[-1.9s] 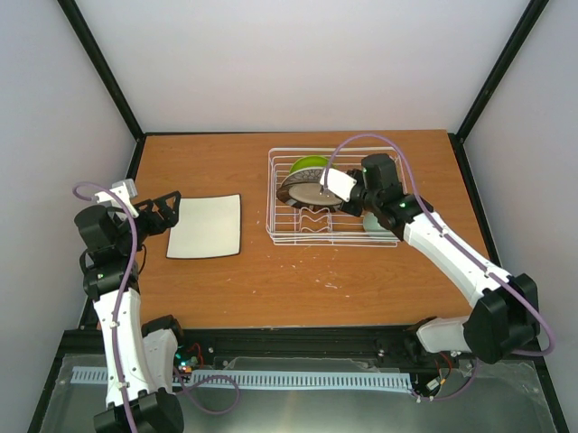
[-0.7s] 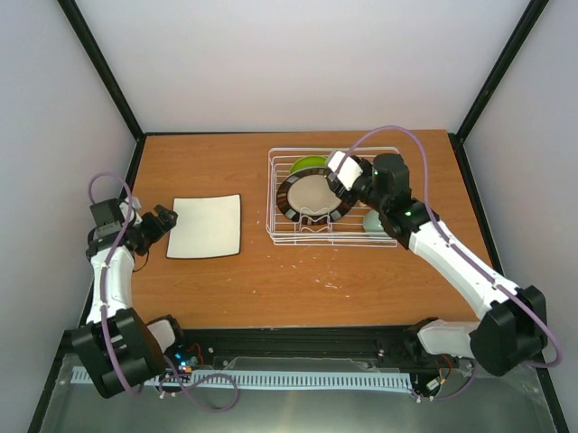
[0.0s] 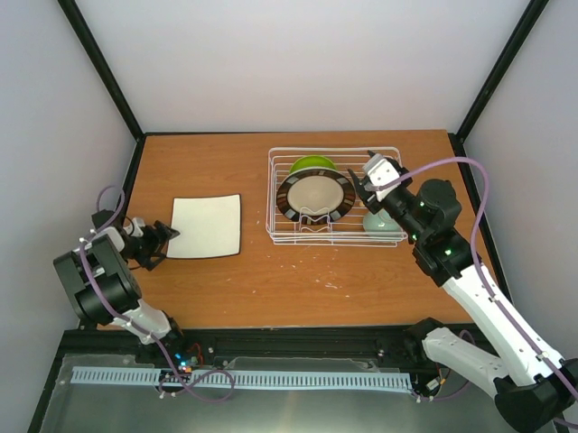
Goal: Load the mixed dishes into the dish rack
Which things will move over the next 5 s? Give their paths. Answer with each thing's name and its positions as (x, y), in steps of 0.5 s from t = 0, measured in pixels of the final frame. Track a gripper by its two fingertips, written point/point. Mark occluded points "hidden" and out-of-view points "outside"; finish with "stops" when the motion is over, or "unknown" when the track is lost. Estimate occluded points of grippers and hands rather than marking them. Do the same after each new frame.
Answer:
white square plate: (205, 226) (209, 225) (210, 218) (207, 207) (214, 197) (220, 188) (227, 179) (228, 179) (227, 178) (221, 188) (242, 182)
robot's left gripper: (164, 256)/(178, 233) (176, 248)/(180, 239) (184, 239)/(185, 238) (177, 225)/(178, 225) (168, 200)/(168, 200) (178, 197)/(178, 197) (182, 204)/(182, 204) (184, 204)/(185, 204) (183, 203)/(183, 203) (180, 204)/(184, 204) (177, 202)/(186, 201)
robot's right gripper: (350, 169)/(369, 152) (353, 171)/(372, 154) (352, 171)/(370, 155) (339, 177)/(355, 160) (303, 182)/(310, 167) (286, 192)/(287, 181) (278, 185)/(279, 176) (269, 183)/(270, 175) (255, 174)/(255, 172) (249, 179)/(249, 177) (264, 181)/(265, 179)

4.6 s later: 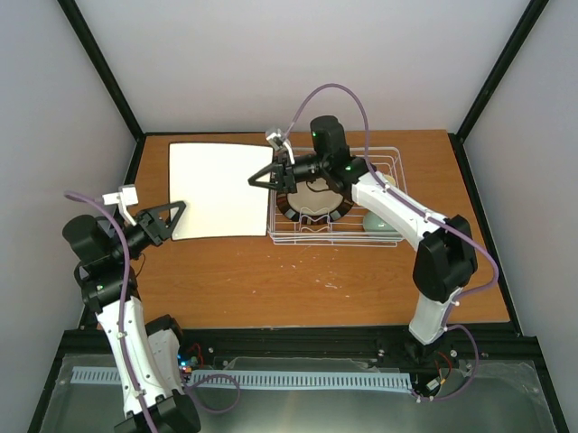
white square plate: (219, 190) (247, 181) (275, 171) (301, 171) (315, 186) (316, 190) (311, 196) (307, 196) (311, 196) stops
robot's left gripper: (180, 204)/(184, 204) (176, 201)/(186, 201) (175, 201)/(184, 199) (177, 208)/(186, 205) (180, 215)/(189, 211) stops
robot's right gripper: (249, 182)/(250, 180) (271, 178)/(273, 177) (306, 163)/(307, 161) (329, 166)/(331, 164) (340, 185)/(342, 182) (340, 186)/(342, 184) (335, 191)/(337, 189) (331, 191)/(332, 189) (335, 192)/(338, 189) (338, 195)/(340, 191) (334, 191)/(336, 188)

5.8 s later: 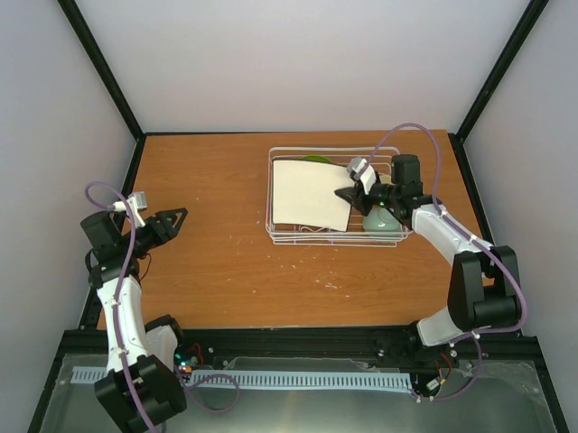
round plate with dark striped rim: hidden hidden hidden (312, 192) (312, 192) (312, 192) (312, 192) (312, 192) (306, 197) (293, 207) (282, 216)
white square plate: (312, 195) (313, 199) (313, 204) (313, 207) (313, 205) (313, 204) (313, 204) (313, 204) (307, 209) (295, 221) (284, 233)
white wire dish rack: (337, 196) (336, 196) (334, 196) (333, 197) (333, 197) (333, 197) (333, 197) (333, 197) (328, 201) (317, 210) (306, 218)
lime green plate: (312, 174) (313, 173) (313, 172) (313, 171) (313, 171) (313, 171) (313, 171) (313, 171) (309, 176) (294, 186) (279, 196)
yellow mug: (377, 192) (377, 194) (376, 196) (375, 198) (375, 198) (375, 198) (375, 198) (375, 198) (370, 202) (359, 206) (347, 210)
pale green bowl: (381, 221) (379, 223) (377, 226) (376, 227) (376, 227) (376, 227) (376, 227) (376, 227) (370, 232) (361, 238) (351, 243)
robot's left gripper: (176, 216)/(186, 211) (176, 216)/(186, 211) (176, 216)/(186, 211) (176, 216)/(186, 211) (178, 215)/(187, 211) (232, 215)/(242, 213) (245, 209)/(258, 208) (258, 209)/(268, 209) (261, 212)/(262, 212) (242, 238)/(243, 238) (229, 245)/(235, 244)
robot's right gripper: (337, 193)/(341, 186) (340, 200)/(345, 192) (335, 199)/(335, 197) (328, 201)/(335, 189) (334, 187)/(345, 170) (357, 165)/(378, 150) (372, 171)/(393, 160) (372, 175)/(393, 164) (373, 176)/(393, 165) (372, 180)/(390, 169) (371, 185)/(390, 173)

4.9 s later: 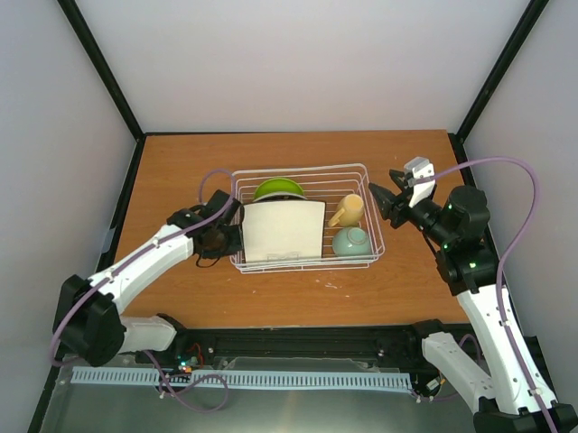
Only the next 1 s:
robot's left gripper: (230, 247)/(234, 246) (219, 239)/(240, 233) (177, 191)/(212, 179)
robot's right gripper: (371, 184)/(390, 172) (367, 191)/(391, 176) (362, 231)/(381, 221)

